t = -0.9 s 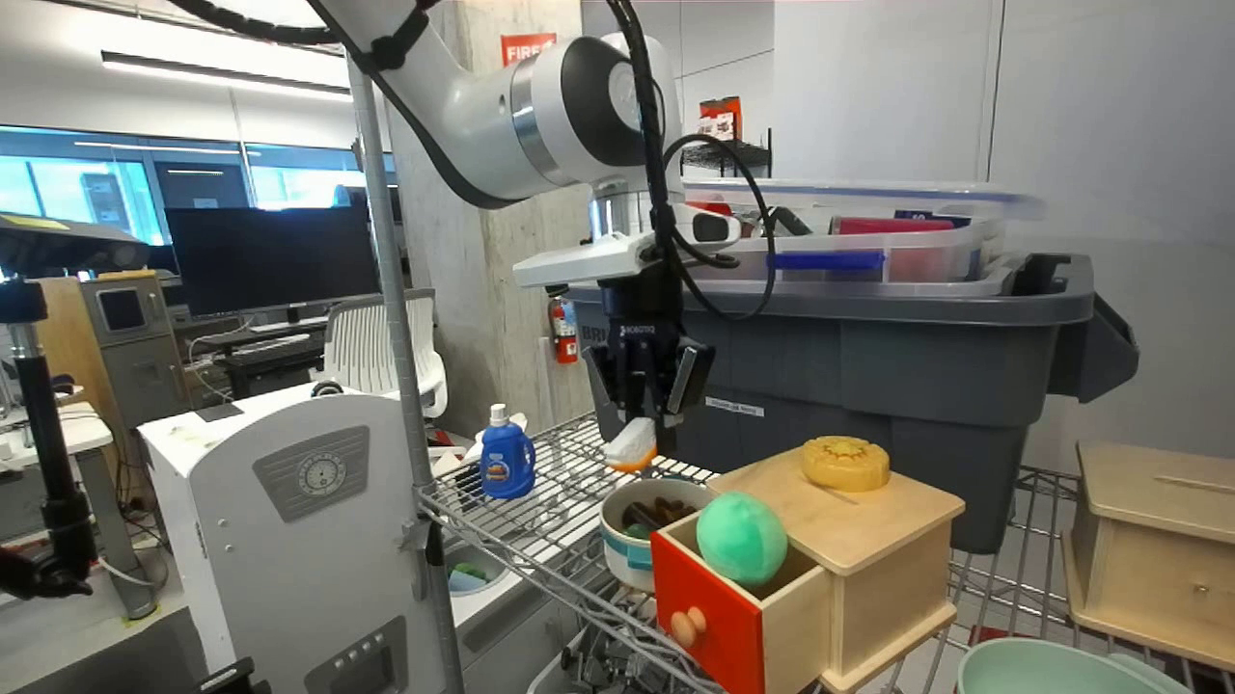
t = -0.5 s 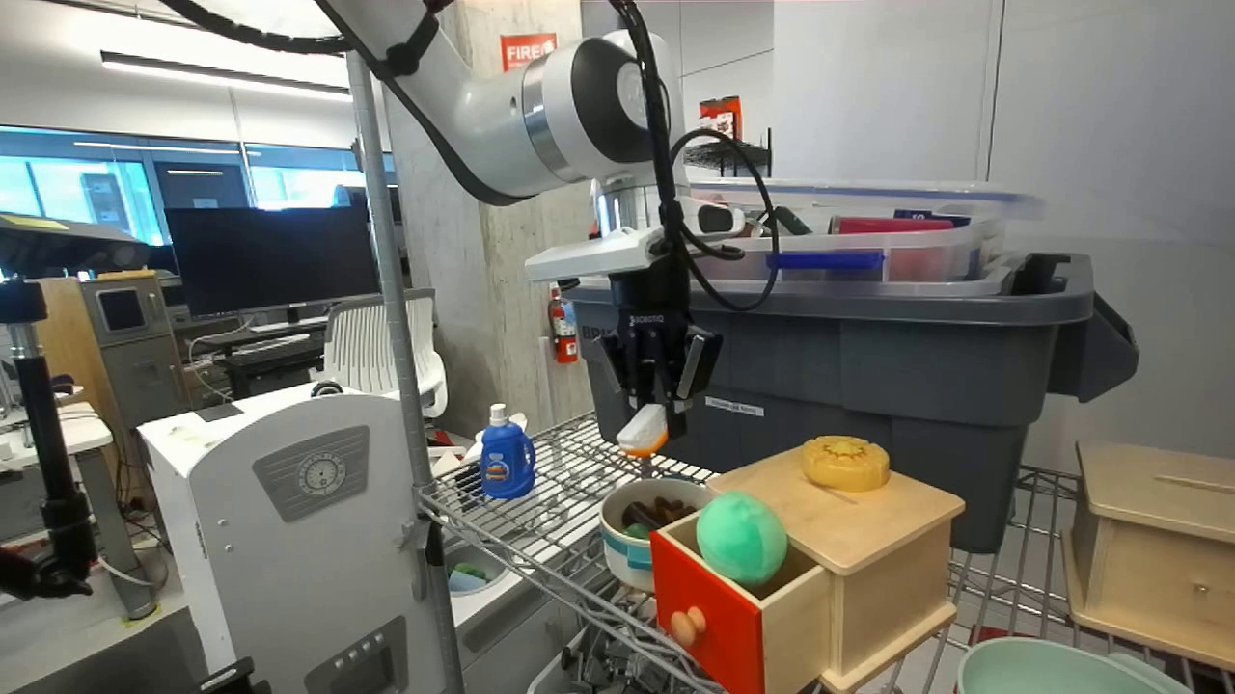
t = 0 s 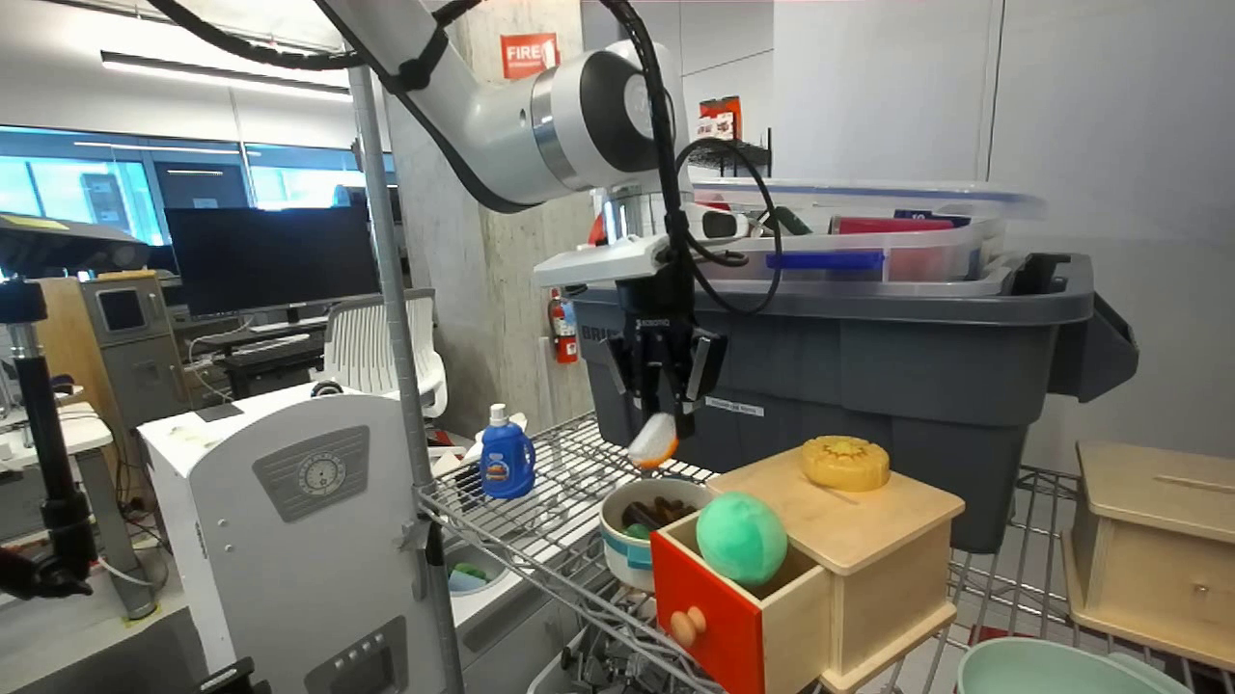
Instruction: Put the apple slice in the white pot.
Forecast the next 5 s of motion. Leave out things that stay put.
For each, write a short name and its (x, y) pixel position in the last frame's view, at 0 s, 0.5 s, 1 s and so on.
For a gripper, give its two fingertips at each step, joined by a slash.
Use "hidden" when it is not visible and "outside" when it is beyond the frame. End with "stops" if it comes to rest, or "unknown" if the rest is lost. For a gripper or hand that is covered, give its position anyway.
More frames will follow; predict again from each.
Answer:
white and orange apple slice: (654, 441) (670, 506) stops
gripper: (682, 437)/(654, 432) (704, 420)/(641, 412) (732, 414)/(662, 408) (720, 403)/(646, 402) (647, 383)/(575, 385) (597, 354)/(523, 363) (462, 332)/(401, 354) (424, 258)/(370, 297) (441, 207)/(387, 263) stops

